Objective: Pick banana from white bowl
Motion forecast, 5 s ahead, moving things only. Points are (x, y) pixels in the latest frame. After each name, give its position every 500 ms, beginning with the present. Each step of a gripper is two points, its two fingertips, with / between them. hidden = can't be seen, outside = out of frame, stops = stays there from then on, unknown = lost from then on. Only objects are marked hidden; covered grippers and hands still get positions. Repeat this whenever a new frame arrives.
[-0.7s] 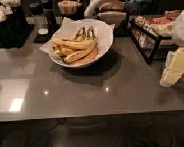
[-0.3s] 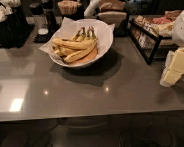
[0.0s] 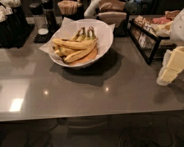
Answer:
robot gripper: (161, 83)/(157, 33) (134, 70)/(126, 27) (124, 64)/(115, 22) (120, 59)/(111, 16) (110, 54)/(103, 12) (96, 49)/(92, 10) (93, 48)/(89, 10) (83, 46)/(82, 12) (79, 47)/(81, 14) (73, 50)/(76, 19) (69, 51)/(72, 22)

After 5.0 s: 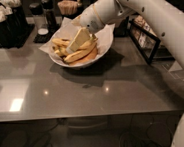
yellow banana with brown spots: (75, 44) (75, 44) (75, 44) (75, 44) (75, 44) (75, 44) (75, 44) (76, 43) (77, 40) (82, 39) (90, 42)
robot gripper: (69, 51)/(72, 22) (65, 52)/(69, 28) (65, 53)/(70, 31) (68, 55)/(71, 33) (69, 56)/(72, 38) (70, 57)/(73, 39) (72, 53)/(74, 40) (75, 49)/(75, 39) (78, 46)/(78, 36) (85, 46)/(85, 35) (96, 50)/(95, 38)

